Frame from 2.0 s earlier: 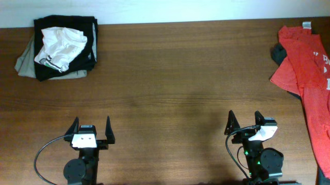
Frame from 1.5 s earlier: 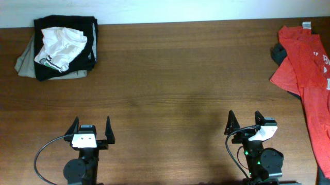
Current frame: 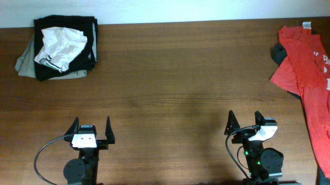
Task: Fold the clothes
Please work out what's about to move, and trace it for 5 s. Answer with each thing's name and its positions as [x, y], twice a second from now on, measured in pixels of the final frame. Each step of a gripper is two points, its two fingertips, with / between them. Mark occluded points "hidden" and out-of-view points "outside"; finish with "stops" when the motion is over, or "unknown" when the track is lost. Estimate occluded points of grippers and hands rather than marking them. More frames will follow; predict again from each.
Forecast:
red printed T-shirt: [314, 85] [314, 85] [314, 85] [314, 85] [314, 85] [314, 85] [314, 85] [314, 85] [314, 85] [309, 86] [283, 85]
robot's right gripper: [231, 111]/[255, 112] [231, 111]/[255, 112] [226, 111]/[247, 105] [263, 60]/[292, 69] [271, 64]/[295, 69] [298, 69]/[319, 77] [312, 77]/[329, 87] [316, 80]/outside [321, 84]/[321, 84] [310, 61]/[310, 61] [203, 46]/[203, 46]

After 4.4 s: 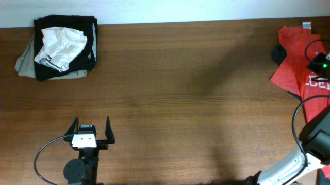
red printed T-shirt: [314, 86] [288, 85] [249, 88] [212, 91] stops
robot's left gripper: [78, 118]/[107, 117] [78, 118]/[107, 117] [78, 118]/[107, 117] [78, 118]/[107, 117] [78, 118]/[107, 117] [90, 107]/[119, 115] [132, 65]/[146, 75] [133, 68]/[156, 73] [135, 73]/[157, 78] [139, 74]/[159, 80] [140, 77]/[160, 82]
robot's right gripper: [314, 62]/[314, 63] [229, 43]/[229, 43] [122, 80]/[126, 78] [171, 53]/[193, 53] [225, 66]/[247, 77] [204, 96]/[222, 107] [203, 97]/[220, 108] [207, 98]/[225, 109] [208, 99]/[227, 110] stops

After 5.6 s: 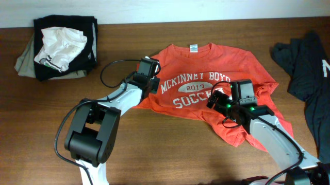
red printed T-shirt: [212, 91] [179, 87] [154, 85] [153, 85] [153, 82] [154, 81] [154, 80] [154, 79] [154, 78] stops
robot's left gripper: [146, 78]/[151, 79] [119, 59]/[119, 59] [79, 75]/[79, 75] [76, 80]/[76, 80] [78, 80]/[79, 80] [82, 81]/[82, 81] [83, 82]/[83, 82] [83, 81]/[83, 81] [87, 85]/[87, 85] stops
robot's right gripper: [209, 99]/[228, 110] [209, 99]/[228, 109] [176, 114]/[195, 114] [191, 115]/[207, 123] [223, 87]/[224, 87] [204, 97]/[221, 105] [199, 107]/[214, 113] [205, 70]/[205, 70] [230, 69]/[251, 79] [195, 109]/[219, 113] [200, 110]/[213, 112]

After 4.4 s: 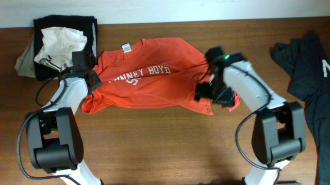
red printed T-shirt: [155, 77] [155, 77] [157, 77] [161, 77] [164, 77] [159, 78] [159, 105] [168, 97] [177, 84] [180, 85] [180, 85]
robot's left gripper: [87, 86]/[87, 86] [87, 86]/[87, 86] [86, 94]/[88, 93] [92, 104]/[107, 96] [100, 101]/[105, 97] [85, 86]/[85, 86] outside [37, 2]/[37, 2] [98, 31]/[119, 23] [67, 50]/[97, 39] [98, 108]/[125, 99]
robot's right gripper: [199, 101]/[222, 105] [198, 110]/[213, 112] [212, 108]/[212, 108] [224, 107]/[224, 107] [224, 107]/[224, 107] [233, 98]/[233, 98] [300, 79]/[301, 79] [277, 21]/[277, 21] [241, 34]/[265, 42] [262, 48]/[293, 60] [258, 71]/[288, 84]

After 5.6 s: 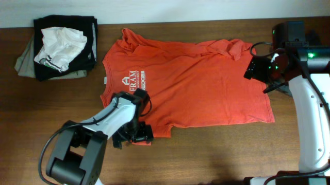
red printed T-shirt: [180, 85] [180, 85] [180, 85] [180, 86] [179, 86] [179, 86] [179, 86] [181, 83] [182, 80] stops
robot's left gripper: [123, 148]/[147, 143] [131, 147]/[153, 143] [134, 150]/[134, 150] [117, 147]/[117, 147] [110, 146]/[110, 146] [112, 143]/[112, 143] [112, 144]/[112, 144] [105, 144]/[105, 144] [113, 87]/[113, 87] [108, 72]/[108, 72] [94, 71]/[116, 63]
robot's right gripper: [251, 73]/[279, 85] [250, 73]/[279, 84] [255, 79]/[283, 92] [258, 103]/[279, 121] [259, 109]/[277, 129] [259, 118]/[269, 132] [266, 123]/[266, 123] [273, 122]/[274, 122] [282, 96]/[282, 96] [264, 82]/[264, 82] [257, 69]/[277, 83]

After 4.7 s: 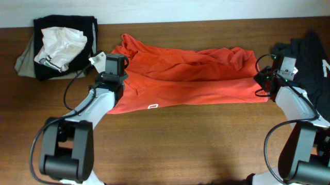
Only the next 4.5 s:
robot's left gripper: [109, 70]/[109, 70] [112, 48]/[135, 43] [130, 58]/[148, 54] [137, 54]/[140, 53] [133, 58]/[141, 57] [136, 53]/[136, 53] [127, 62]/[127, 62] [126, 63]/[126, 63] [108, 68]/[108, 68] [108, 67]/[108, 67]
robot's right gripper: [265, 79]/[265, 79] [247, 52]/[267, 64] [223, 61]/[242, 71] [222, 61]/[242, 72] [224, 61]/[243, 72] [228, 59]/[247, 70] [233, 64]/[246, 70] [240, 69]/[242, 69] [260, 67]/[260, 67] [226, 59]/[239, 65]

